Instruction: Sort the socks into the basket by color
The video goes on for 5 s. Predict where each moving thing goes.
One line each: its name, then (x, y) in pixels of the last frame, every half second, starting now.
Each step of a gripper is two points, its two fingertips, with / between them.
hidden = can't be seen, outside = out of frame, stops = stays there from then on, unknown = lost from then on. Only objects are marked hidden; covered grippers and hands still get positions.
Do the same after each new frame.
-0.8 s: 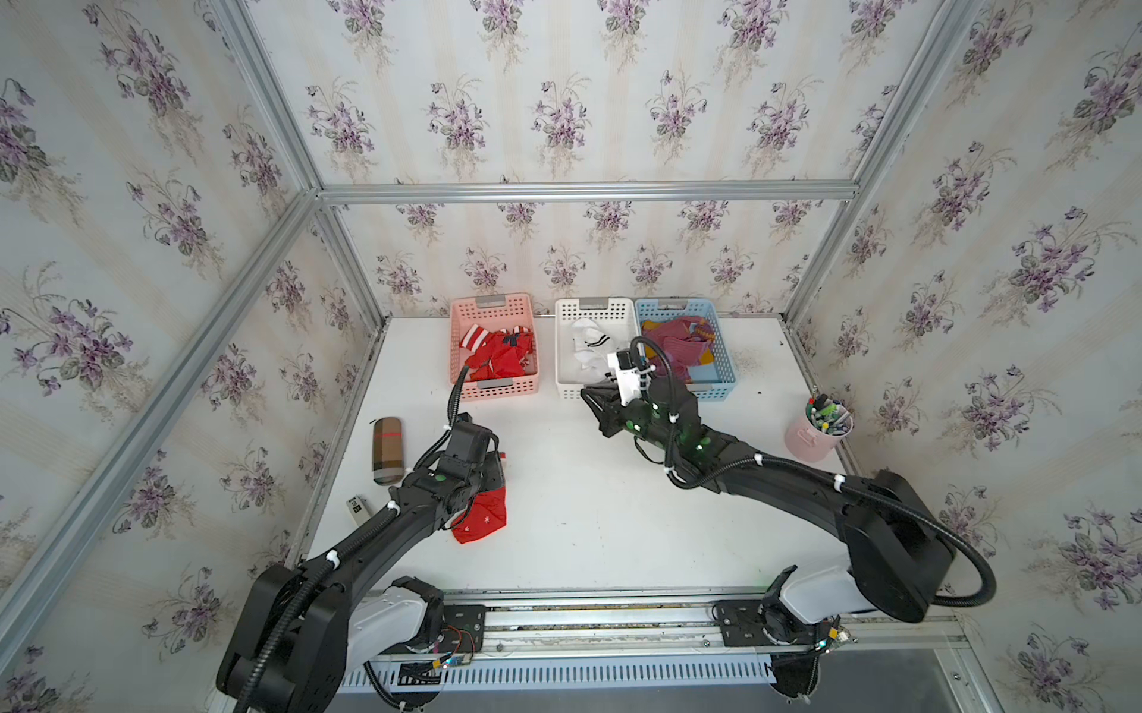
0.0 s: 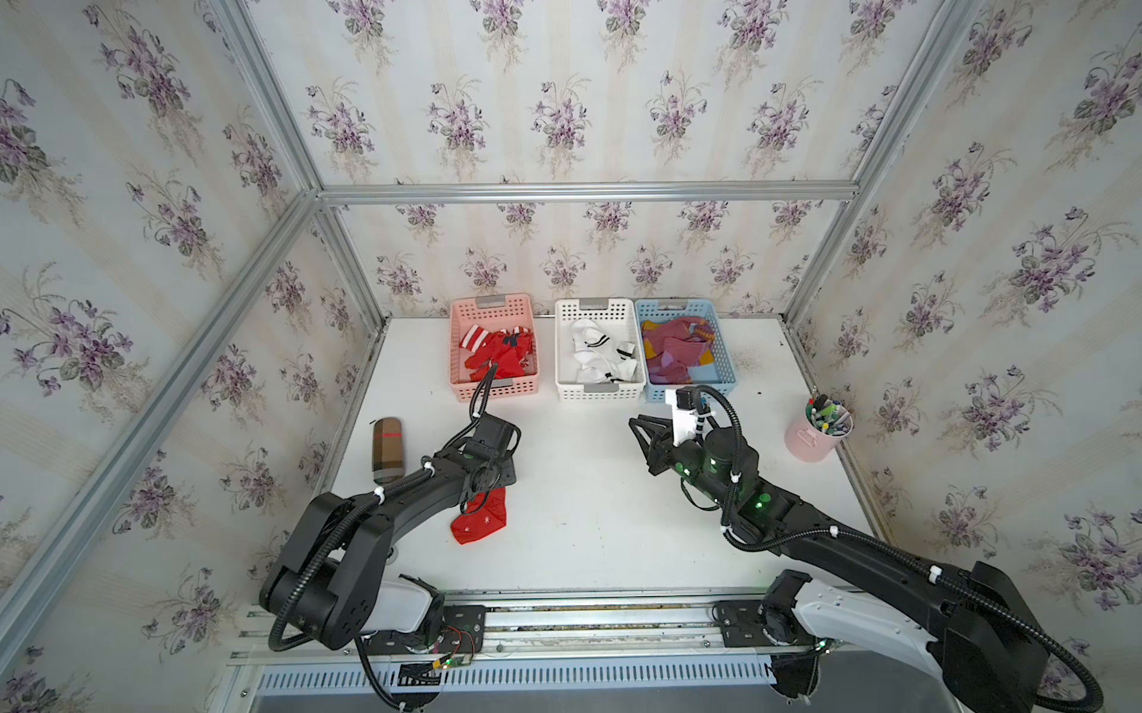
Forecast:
red sock: (484, 506) (487, 502) (493, 490) (509, 425) (517, 365) (506, 349) (501, 356) stops
left gripper: (498, 485)/(510, 479) (498, 481)/(510, 477) (500, 471)/(511, 467) (507, 406)/(517, 404) (511, 343)/(522, 341) (506, 322)/(518, 319) (500, 339)/(514, 336) (484, 350)/(499, 345) (477, 352)/(495, 345) (484, 354)/(503, 347) (492, 358)/(511, 352)

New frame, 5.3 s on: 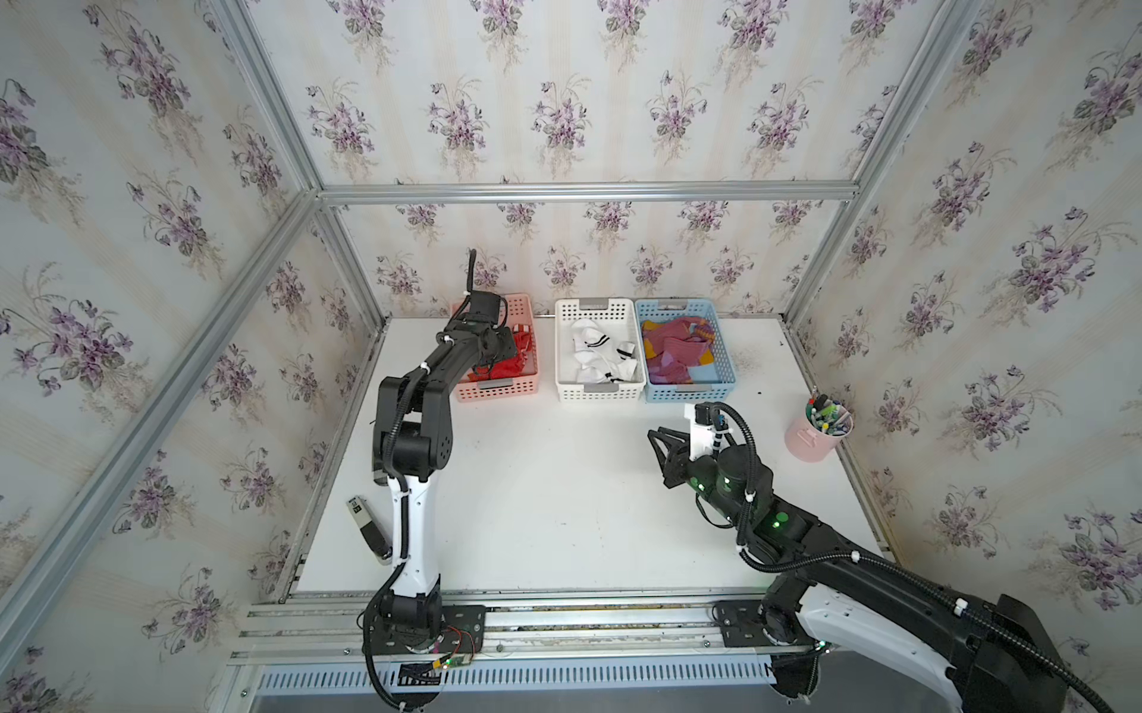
left gripper: (498, 360)/(516, 355) (496, 359)/(514, 354) (498, 353)/(515, 348) (509, 356)/(524, 351) (514, 379)/(523, 362) (504, 408)/(507, 374) (491, 414)/(499, 389) (478, 419)/(490, 403) (468, 424)/(484, 415) stops
right gripper: (648, 433)/(658, 428) (648, 433)/(658, 428) (646, 433)/(659, 427) (647, 437)/(655, 417) (664, 438)/(661, 399) (687, 428)/(690, 389) (698, 437)/(702, 400) (709, 447)/(714, 412) (717, 454)/(723, 419) (714, 449)/(715, 412) (712, 446)/(710, 408)

